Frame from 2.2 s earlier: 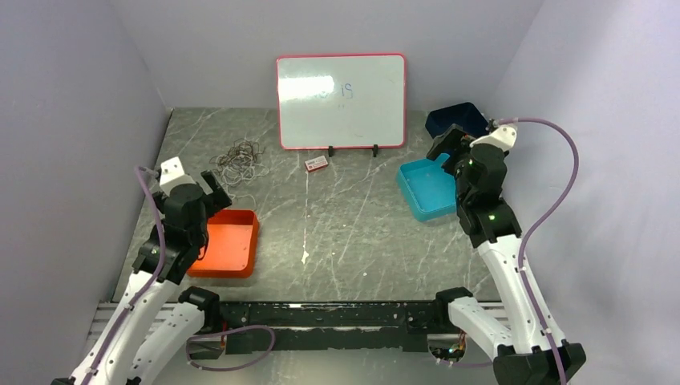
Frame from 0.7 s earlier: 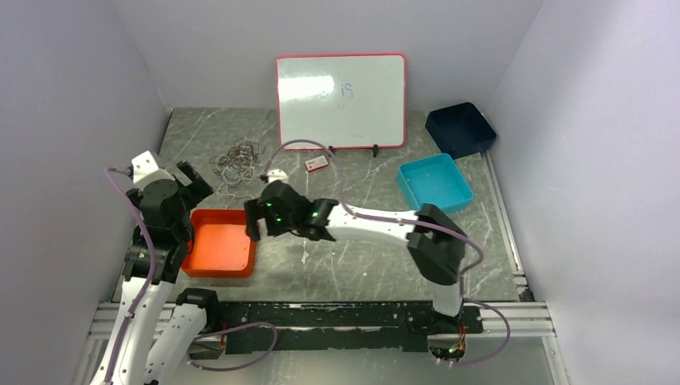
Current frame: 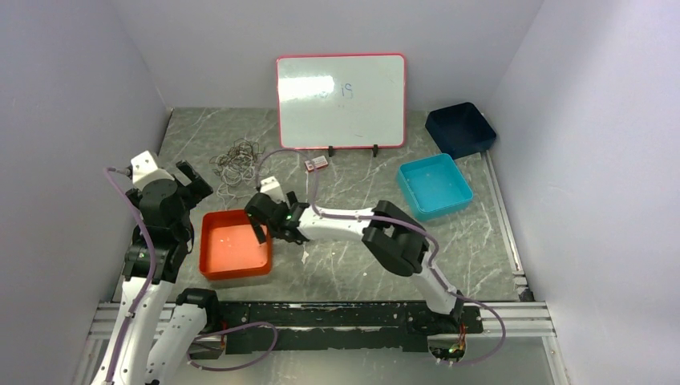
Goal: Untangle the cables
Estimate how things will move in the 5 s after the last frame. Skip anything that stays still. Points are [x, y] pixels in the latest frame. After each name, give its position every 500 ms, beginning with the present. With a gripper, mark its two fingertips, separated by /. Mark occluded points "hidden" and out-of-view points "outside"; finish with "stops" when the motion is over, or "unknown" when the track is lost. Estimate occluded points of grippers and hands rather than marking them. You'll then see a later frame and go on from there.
orange tray: [236, 245] [285, 233] [333, 221] [333, 221] [352, 217] [392, 208] [406, 205] stops
light blue tray: [436, 186] [436, 186] [436, 186] [436, 186] [436, 186] [444, 184] [456, 182] [456, 182] [456, 182] [457, 183] [460, 188]
dark blue tray: [461, 130] [461, 130] [461, 130] [461, 130] [461, 130] [461, 130] [461, 130] [461, 130] [461, 130] [459, 133] [451, 141]
robot's left gripper: [164, 191]/[197, 173] [166, 191]/[198, 173] [168, 191]/[200, 173] [169, 191]/[201, 174] [170, 191]/[202, 174] [171, 191]/[203, 174] [171, 190]/[203, 174] [174, 190]/[206, 173] [179, 187]/[211, 173] stops
robot's right gripper: [265, 230]/[293, 219] [335, 212]/[364, 207] [336, 178]/[367, 176] [290, 223]/[319, 216] [314, 219]/[342, 213] [366, 215]/[395, 215] [385, 169]/[416, 180] [434, 125]/[458, 142] [436, 115]/[457, 129] [426, 131]/[448, 142] [409, 145]/[432, 155]

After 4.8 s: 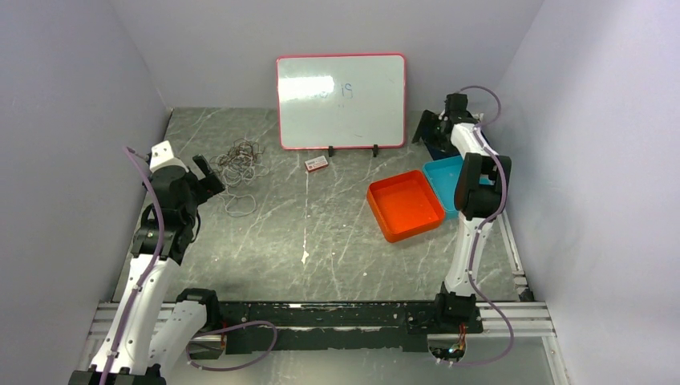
orange tray: [406, 205] [406, 205] [403, 212] [398, 223] stops
light blue tray: [459, 186] [462, 194] [468, 206] [470, 211] [474, 211] stops
dark blue tray: [455, 138] [442, 148] [434, 162] [427, 171] stops
black cable: [238, 161] [238, 161] [238, 161] [238, 161] [238, 161] [238, 161] [238, 161] [238, 166] [259, 186] [275, 201] [275, 199]
brown cable: [238, 161] [238, 161] [238, 161] [238, 161] [238, 161] [238, 161] [238, 161] [239, 166] [260, 187] [276, 203] [276, 201]
black cable: [236, 163] [236, 163] [236, 163] [236, 163] [236, 163] [236, 163] [236, 163] [237, 168] [257, 190] [273, 205] [273, 203]
white cable: [237, 185] [237, 185] [237, 185] [237, 185] [237, 185] [237, 185] [237, 185] [236, 187] [246, 203] [259, 215] [259, 214]
robot's left gripper: [182, 187]/[214, 172] [182, 187]/[214, 172] [182, 187]/[214, 172] [183, 187]/[214, 172] [193, 178]/[224, 165] [208, 158]/[238, 149] [221, 140]/[246, 135] [234, 164]/[254, 160] [259, 185]/[280, 182] [271, 196]/[294, 193] [244, 168]/[273, 164]
robot's right gripper: [413, 142]/[435, 152] [399, 157]/[423, 165] [397, 174]/[422, 181] [394, 188]/[421, 195] [397, 148]/[426, 156] [352, 182]/[381, 184] [353, 196]/[381, 196] [353, 199]/[382, 199] [354, 200]/[382, 198] [353, 201]/[381, 200] [355, 192]/[383, 191]

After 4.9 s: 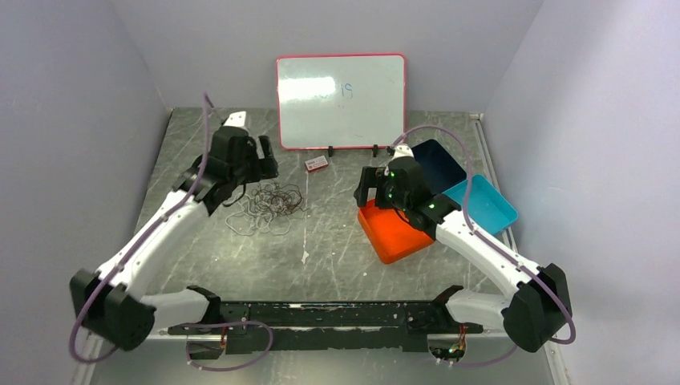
black cable: [275, 199] [275, 199] [275, 199] [275, 199] [275, 199] [275, 199] [276, 197] [278, 192] [283, 188] [285, 185] [284, 179]
brown cable: [276, 201] [276, 201] [276, 201] [276, 201] [276, 201] [276, 201] [277, 201] [280, 205] [286, 213] [291, 214] [292, 214]
black cable: [273, 203] [273, 203] [273, 203] [273, 203] [273, 203] [273, 203] [274, 203] [278, 207] [284, 215] stops
robot's left gripper: [248, 168]/[277, 164] [237, 178]/[269, 173] [235, 189]/[266, 185] [231, 195]/[262, 190] [230, 195]/[261, 191] [230, 195]/[261, 191] [227, 194]/[259, 190] [230, 192]/[260, 188] [245, 182]/[272, 183] [266, 166]/[290, 182] [282, 160]/[303, 179]
robot's right gripper: [355, 193]/[384, 193] [336, 193]/[359, 193] [293, 192]/[308, 185] [285, 188]/[294, 181] [288, 188]/[294, 182] [288, 186]/[290, 184] [291, 182]/[291, 182] [289, 169]/[289, 169] [294, 157]/[294, 157] [295, 154]/[295, 154] [289, 156]/[289, 156]

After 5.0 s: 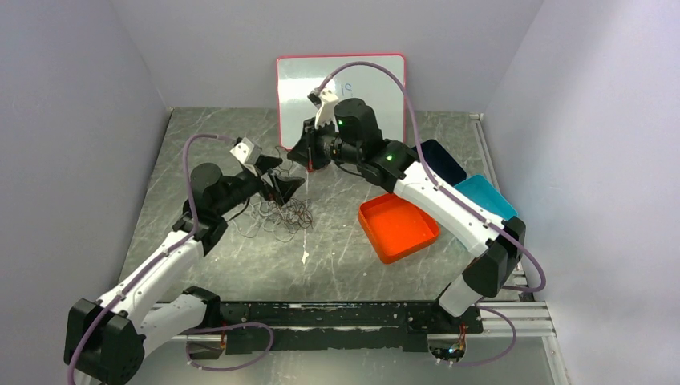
black cable: [284, 179] [281, 162] [280, 146] [286, 126] [316, 105] [362, 91] [386, 136] [397, 178] [403, 220] [401, 229] [396, 233]
robot's left gripper: [282, 160]/[303, 179] [287, 165]/[305, 182] [294, 178]/[309, 191] [296, 198]/[304, 202] [296, 203]/[297, 204] [289, 207]/[290, 207] [282, 203]/[283, 203] stops
robot's right gripper: [289, 156]/[289, 156] [291, 137]/[291, 137] [299, 121]/[299, 121] [309, 101]/[309, 101] [340, 87]/[340, 87] [389, 77]/[389, 77] [403, 128]/[403, 128] [405, 164]/[405, 164] [409, 202]/[409, 202] [404, 203]/[414, 203] [378, 188]/[391, 187]

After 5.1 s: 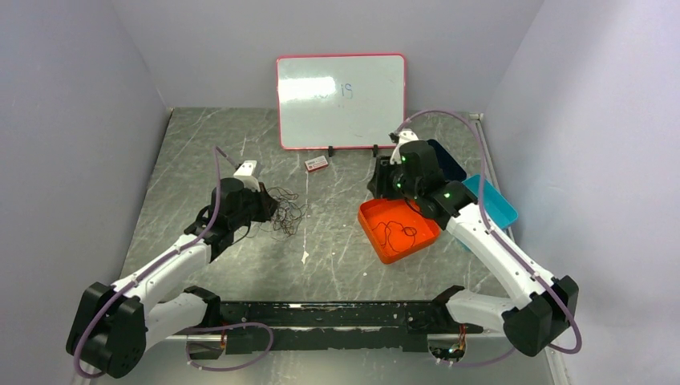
brown cable: [285, 213] [285, 213] [285, 214] [285, 214] [286, 209] [287, 189] [288, 177] [285, 179] [287, 173] [294, 160] [313, 139]
black cable: [284, 210] [284, 210] [284, 212] [284, 213] [285, 213] [285, 206] [289, 202] [294, 200] stops
robot's left gripper: [278, 203]/[279, 203] [280, 205]/[282, 205] [282, 207]/[283, 208] [282, 208]/[284, 208] [278, 206]/[286, 207] [260, 201]/[282, 203] [260, 192]/[281, 199] [272, 162]/[294, 177] [289, 178]/[298, 184] [294, 197]/[299, 198] [294, 206]/[298, 208]
robot's right gripper: [369, 185]/[381, 184] [305, 201]/[314, 190] [284, 203]/[290, 188] [283, 198]/[286, 192] [290, 193]/[290, 193] [290, 154]/[290, 154] [290, 136]/[290, 136] [280, 143]/[280, 143] [280, 134]/[280, 134] [289, 119]/[289, 119] [324, 84]/[324, 84]

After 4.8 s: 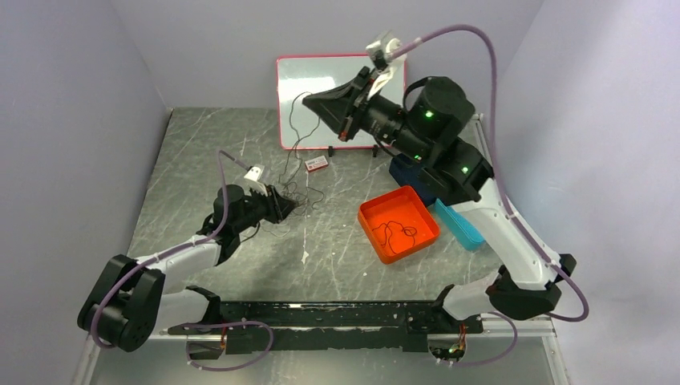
brown cable: [300, 145] [328, 132] [360, 123] [401, 126] [432, 131] [429, 144] [426, 157] [420, 163] [404, 166] [413, 168] [414, 181]
robot's left gripper: [295, 201]/[298, 203] [294, 209]/[297, 210] [294, 210]/[297, 211] [292, 219]/[294, 219] [289, 218]/[293, 219] [286, 214]/[290, 215] stops
robot's right gripper: [305, 98]/[305, 98] [341, 75]/[341, 75] [396, 63]/[396, 63] [459, 50]/[459, 50] [469, 53]/[469, 53] [428, 79]/[428, 79] [437, 97]/[437, 97] [439, 105]/[439, 105] [437, 106]/[437, 106] [435, 118]/[435, 118] [438, 131]/[438, 131]

